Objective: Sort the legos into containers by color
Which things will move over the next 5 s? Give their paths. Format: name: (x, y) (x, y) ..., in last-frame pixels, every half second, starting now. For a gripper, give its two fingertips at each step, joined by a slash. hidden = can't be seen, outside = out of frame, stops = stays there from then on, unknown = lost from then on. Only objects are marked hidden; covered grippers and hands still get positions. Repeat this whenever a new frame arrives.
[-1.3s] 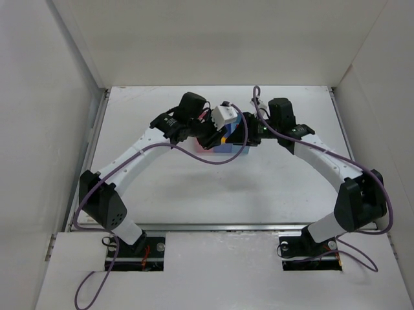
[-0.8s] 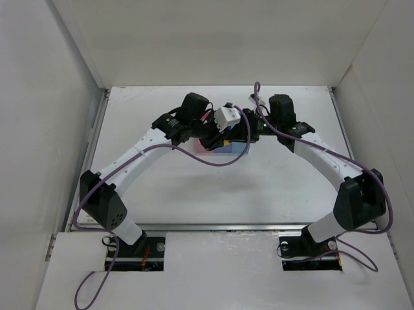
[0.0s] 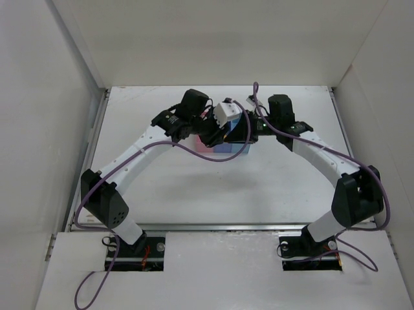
robot's left gripper: (220, 134)/(224, 142) (221, 134)/(225, 141) (221, 135)/(224, 142) (220, 136)/(224, 144) (222, 136)/(225, 143) (221, 134)/(224, 142) (219, 132)/(222, 139) (220, 132)/(223, 140) (220, 133)/(223, 140) (220, 133)/(223, 140) (209, 137)/(213, 144)
robot's right gripper: (224, 139)/(227, 141) (222, 134)/(225, 135) (223, 136)/(225, 137) (223, 139)/(226, 140) (224, 138)/(229, 140) (227, 142)/(231, 145) (227, 138)/(231, 140) (225, 135)/(228, 137) (224, 135)/(226, 136) (224, 135)/(225, 136) (236, 134)/(237, 134)

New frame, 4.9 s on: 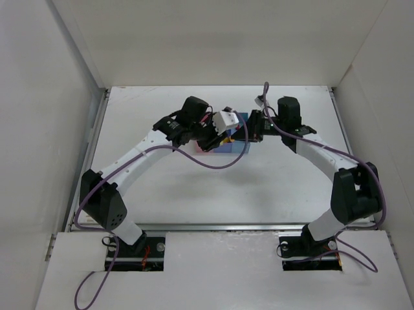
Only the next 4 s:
small orange lego: (231, 139) (234, 126) (227, 120) (225, 121) (222, 129) (224, 135) stops
robot's left gripper: (215, 138)/(219, 145) (205, 132)/(209, 139) (203, 134)/(208, 139) (197, 127)/(209, 138) (187, 102)/(202, 111) (177, 110)/(193, 117) (119, 105)/(145, 105) (101, 109)/(128, 104) (99, 112)/(126, 105)
robot's right gripper: (231, 136)/(232, 137) (235, 125)/(237, 126) (224, 121)/(226, 122) (224, 118)/(226, 119) (218, 124)/(225, 126) (215, 124)/(226, 126) (322, 88)/(345, 99) (352, 117)/(377, 134) (358, 115)/(383, 134)

